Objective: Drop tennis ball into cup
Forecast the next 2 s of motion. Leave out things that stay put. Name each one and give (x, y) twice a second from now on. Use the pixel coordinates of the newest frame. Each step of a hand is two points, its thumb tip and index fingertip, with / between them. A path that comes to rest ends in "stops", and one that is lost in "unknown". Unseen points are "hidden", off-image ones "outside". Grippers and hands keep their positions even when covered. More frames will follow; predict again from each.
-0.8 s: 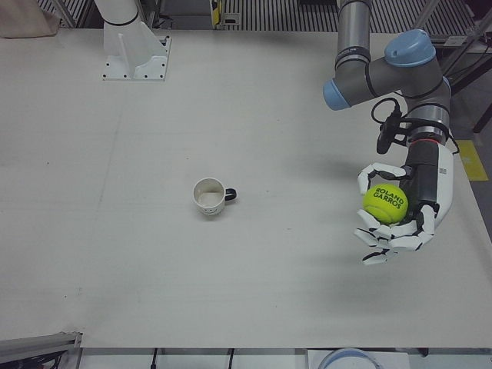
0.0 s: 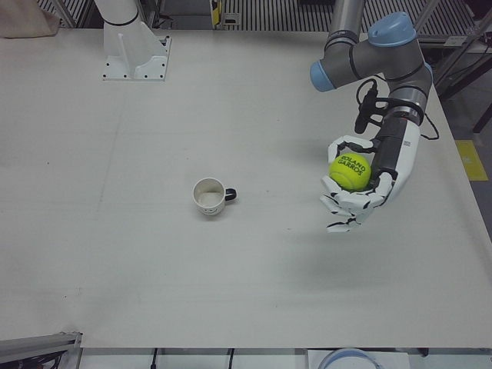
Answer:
yellow tennis ball: (351, 172) (273, 169) (223, 172) (214, 182) (207, 192)
white robot hand: (331, 160)/(324, 178) (264, 155)/(252, 172) (218, 153)/(202, 174) (205, 156)/(187, 190) (194, 158)/(173, 204)

